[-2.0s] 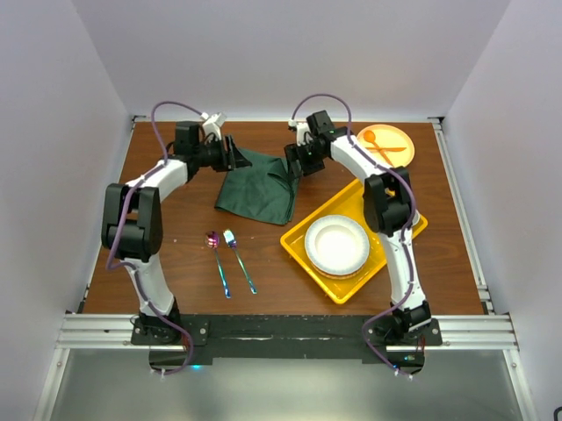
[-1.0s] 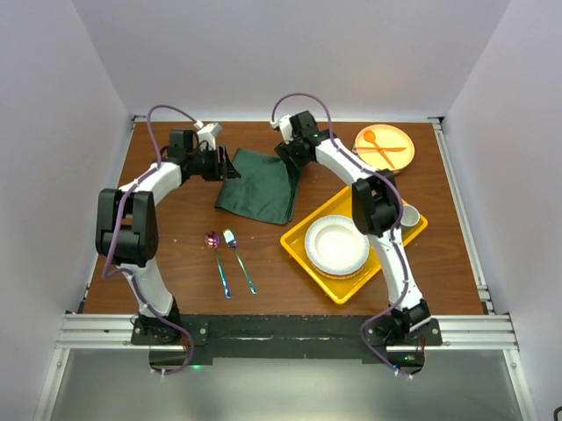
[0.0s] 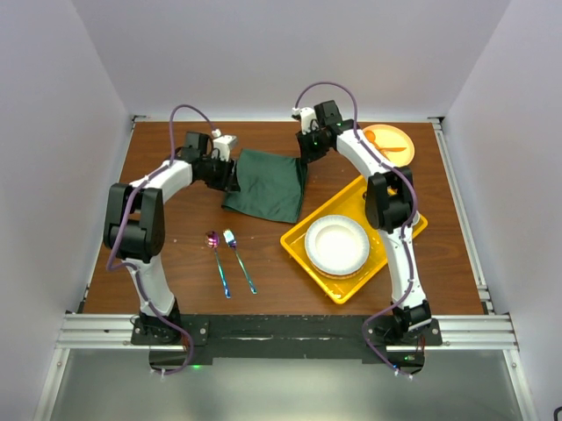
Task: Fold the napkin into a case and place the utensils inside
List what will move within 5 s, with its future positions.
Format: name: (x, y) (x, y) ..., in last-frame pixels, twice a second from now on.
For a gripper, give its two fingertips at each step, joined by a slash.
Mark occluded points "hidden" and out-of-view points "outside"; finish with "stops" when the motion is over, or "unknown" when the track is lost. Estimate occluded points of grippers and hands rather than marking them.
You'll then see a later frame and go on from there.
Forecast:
dark green napkin: (265, 186) (265, 186) (265, 186) (265, 186) (255, 186) (252, 185) stops
robot's left gripper: (230, 187)/(239, 190) (225, 189)/(236, 192) (223, 175)/(235, 179) (233, 187)/(233, 187) (217, 189)/(220, 187) (208, 154)/(220, 154) (225, 157)/(237, 160) (226, 151)/(237, 158) (239, 136)/(242, 148) (247, 151)/(248, 160) (249, 155)/(249, 155)
robot's right gripper: (302, 161)/(304, 160) (298, 159)/(298, 159) (297, 171)/(303, 168) (295, 174)/(308, 167) (296, 173)/(311, 165) (288, 153)/(299, 148) (280, 159)/(292, 156) (282, 163)/(285, 162) (278, 162)/(282, 161) stops

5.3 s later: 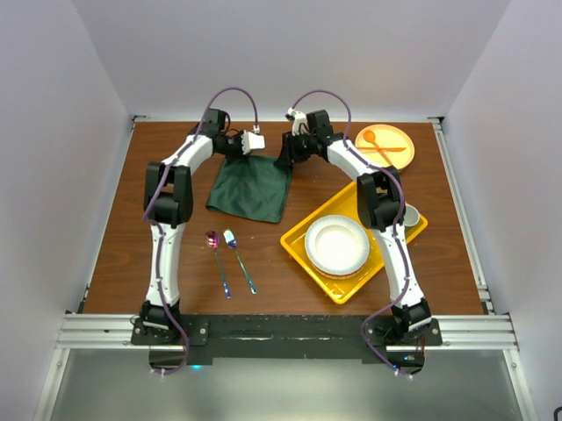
robot's left gripper: (249, 155)/(249, 155) (242, 155)/(242, 155) (242, 155)/(242, 155) (243, 155)/(243, 155) (235, 152)/(235, 152) (236, 154)/(236, 154) (238, 151)/(239, 157) (214, 144)/(218, 150) (223, 195)/(224, 196) (219, 183)/(221, 185) (217, 173)/(221, 176)
robot's right gripper: (277, 163)/(283, 161) (277, 164)/(284, 162) (269, 160)/(282, 158) (268, 158)/(281, 157) (270, 160)/(283, 159) (271, 159)/(283, 159) (279, 161)/(280, 161) (286, 165)/(286, 165) (288, 172)/(295, 172) (288, 167)/(296, 165) (284, 152)/(290, 151)

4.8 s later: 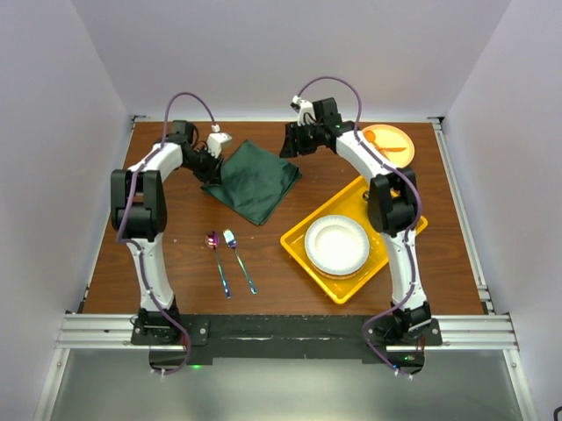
robot's left gripper: (218, 180)/(222, 183) (214, 174)/(218, 177) (211, 174)/(215, 177) (231, 176)/(234, 188) (253, 215)/(252, 222) (252, 222)/(251, 229) (252, 226)/(252, 226) (256, 205)/(256, 205) (253, 166)/(253, 166) (255, 146)/(255, 146) (257, 146)/(257, 146)
robot's right gripper: (281, 156)/(290, 153) (292, 168)/(294, 167) (297, 179)/(299, 178) (291, 179)/(298, 176) (283, 176)/(289, 174) (279, 181)/(285, 179) (280, 183)/(285, 181) (277, 185)/(285, 182) (277, 174)/(292, 170) (286, 168)/(298, 165) (290, 167)/(296, 166)

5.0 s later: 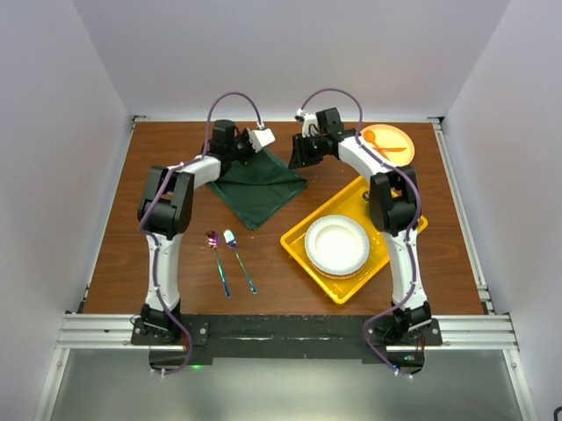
robot's left gripper: (257, 146)/(257, 146) (213, 94)/(237, 111) (218, 136)/(223, 138) (230, 165)/(231, 165) (234, 173)/(235, 173) (233, 176)/(234, 176) (231, 175)/(233, 174) (224, 160)/(227, 160) (225, 156)/(227, 157) (255, 155)/(261, 160) (260, 154)/(264, 158)
robot's right gripper: (290, 167)/(296, 166) (276, 135)/(293, 127) (273, 141)/(282, 137) (275, 163)/(278, 162) (273, 178)/(276, 177) (279, 179)/(282, 179) (279, 178)/(283, 179) (284, 167)/(288, 167) (289, 182)/(293, 182) (289, 197)/(296, 196) (278, 156)/(289, 153)

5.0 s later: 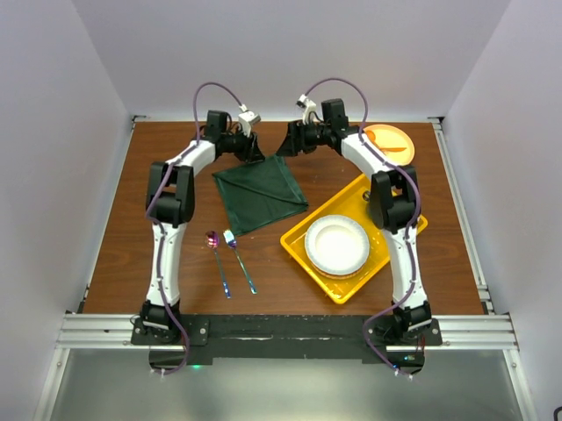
dark green napkin: (259, 193) (260, 194) (261, 196) (262, 196) (261, 196) (262, 196) (263, 194) (264, 194) (264, 193) (260, 186) (254, 178)
robot's left gripper: (261, 154)/(265, 158) (266, 159)/(266, 160) (269, 162)/(269, 162) (269, 161)/(269, 161) (266, 157)/(270, 163) (221, 147)/(229, 158) (230, 164)/(237, 175) (232, 164)/(238, 175) (235, 168)/(237, 176) (234, 166)/(234, 166) (212, 105)/(212, 105)
robot's right gripper: (277, 154)/(289, 151) (277, 159)/(289, 158) (274, 159)/(284, 159) (274, 164)/(279, 165) (276, 165)/(276, 165) (276, 167)/(276, 167) (274, 162)/(274, 162) (272, 164)/(272, 164) (269, 163)/(269, 163) (270, 162)/(270, 162) (267, 105)/(267, 105)

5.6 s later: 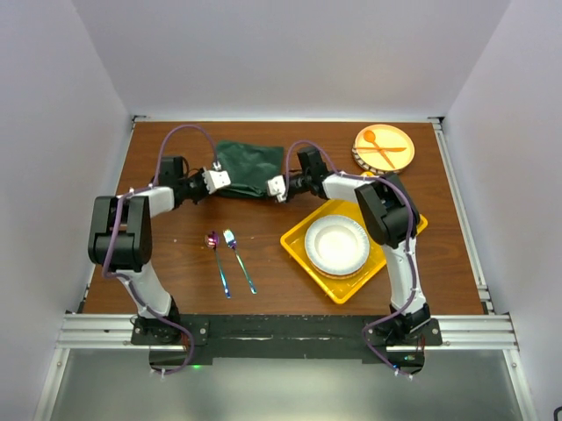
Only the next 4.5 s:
dark green napkin: (249, 169) (247, 175) (246, 180) (245, 185) (245, 185) (248, 183) (254, 177) stops
robot's left gripper: (213, 187)/(213, 187) (209, 196)/(211, 204) (211, 177)/(214, 188) (234, 197)/(235, 205) (229, 205)/(229, 205) (238, 199)/(238, 199) (247, 186)/(250, 190) (249, 190)/(251, 195) (242, 186)/(245, 191) (243, 186)/(246, 193)
robot's right gripper: (262, 193)/(262, 193) (271, 217)/(263, 204) (274, 164)/(277, 148) (284, 171)/(291, 168) (278, 169)/(285, 167) (274, 161)/(281, 161) (286, 157)/(292, 158) (273, 195)/(273, 195) (279, 213)/(279, 213) (274, 208)/(274, 208)

